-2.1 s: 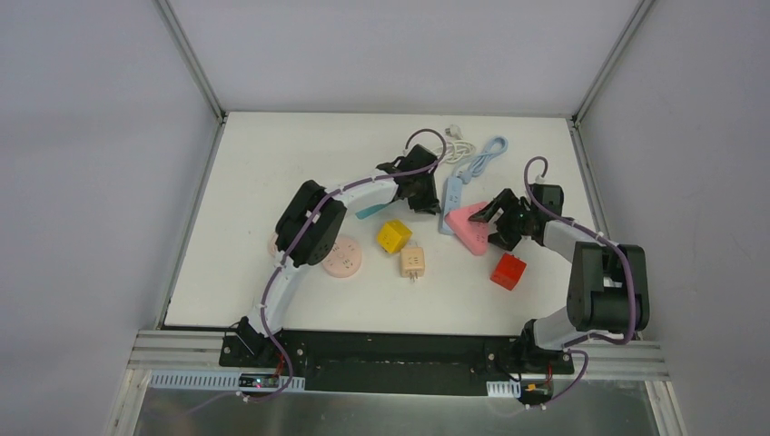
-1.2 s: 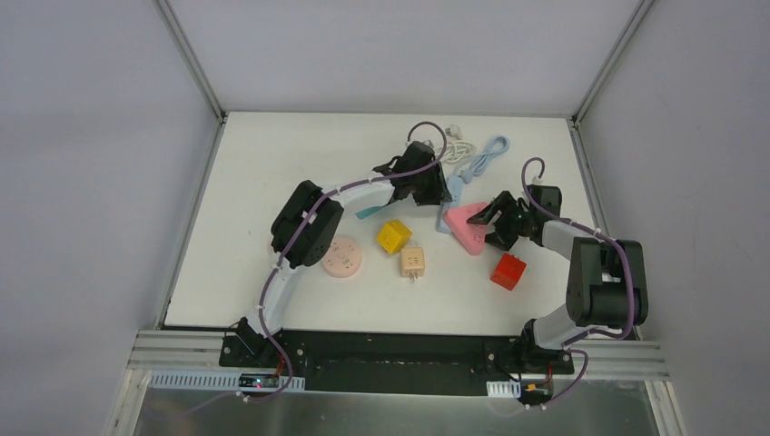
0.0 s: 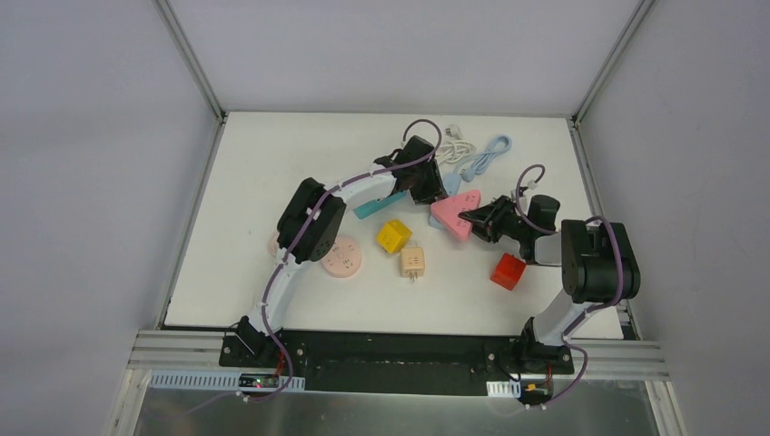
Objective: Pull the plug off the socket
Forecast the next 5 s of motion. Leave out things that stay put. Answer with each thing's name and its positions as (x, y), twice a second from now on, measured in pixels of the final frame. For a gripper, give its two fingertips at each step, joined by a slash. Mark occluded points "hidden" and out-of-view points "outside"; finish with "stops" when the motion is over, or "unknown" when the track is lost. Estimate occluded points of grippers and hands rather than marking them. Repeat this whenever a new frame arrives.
pink triangular socket: (457, 213) (457, 211) (456, 212) (458, 218) (457, 219) (457, 218) (454, 215) (454, 214) (477, 207) (476, 218) (479, 227)
robot's left gripper: (440, 203)/(448, 200) (440, 199)/(443, 198) (440, 202)/(444, 200) (442, 205)/(445, 204) (442, 206)/(444, 205) (442, 206)/(444, 206) (444, 208)/(445, 208) (443, 210)/(448, 208) (409, 180)/(423, 177) (356, 170)/(377, 172) (354, 171)/(377, 174)
robot's right gripper: (460, 214)/(461, 220) (458, 212)/(460, 219) (453, 213)/(455, 219) (454, 217)/(456, 224) (454, 219)/(456, 225) (454, 217)/(455, 224) (447, 218)/(450, 224) (452, 217)/(456, 222) (472, 211)/(476, 217) (470, 218)/(474, 225) (474, 216)/(485, 237)

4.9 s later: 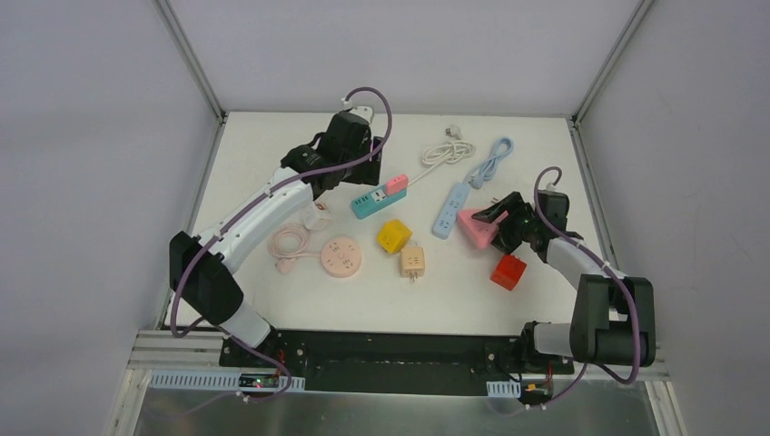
small pink plug: (395, 184) (395, 184) (395, 184) (395, 184) (395, 184) (395, 183) (396, 183) (398, 178) (411, 174) (430, 184) (427, 192)
robot's left gripper: (354, 169)/(377, 173) (348, 177)/(370, 180) (339, 190)/(359, 184) (346, 193)/(365, 181) (352, 204)/(371, 193) (352, 212)/(368, 202) (353, 212)/(368, 203) (353, 213)/(367, 205) (354, 210)/(367, 202) (326, 164)/(350, 152) (278, 198)/(313, 186)
robot's right gripper: (473, 215)/(484, 236) (485, 218)/(501, 242) (452, 183)/(475, 200) (396, 184)/(427, 186) (388, 195)/(417, 188) (385, 187)/(408, 180) (389, 182)/(408, 180) (383, 186)/(403, 180) (407, 163)/(428, 162) (420, 183)/(439, 189) (415, 194)/(438, 204)

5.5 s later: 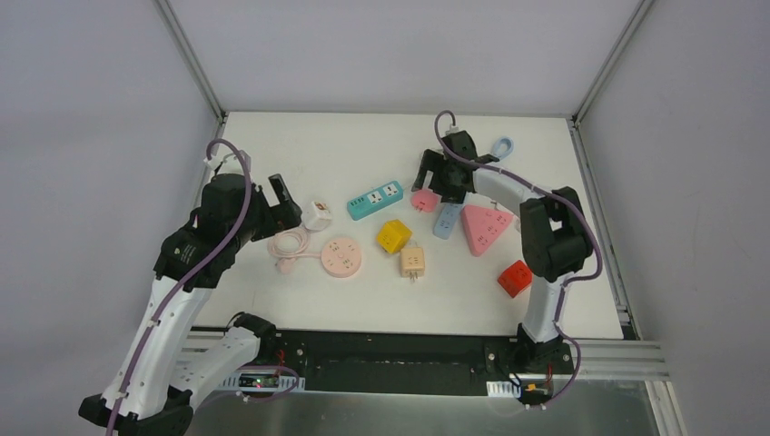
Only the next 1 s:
robot's left gripper: (263, 219)/(299, 208) (246, 237)/(283, 229) (223, 249)/(262, 243)
robot's right gripper: (415, 188)/(442, 198) (493, 176)/(528, 192) (657, 225)/(687, 255)

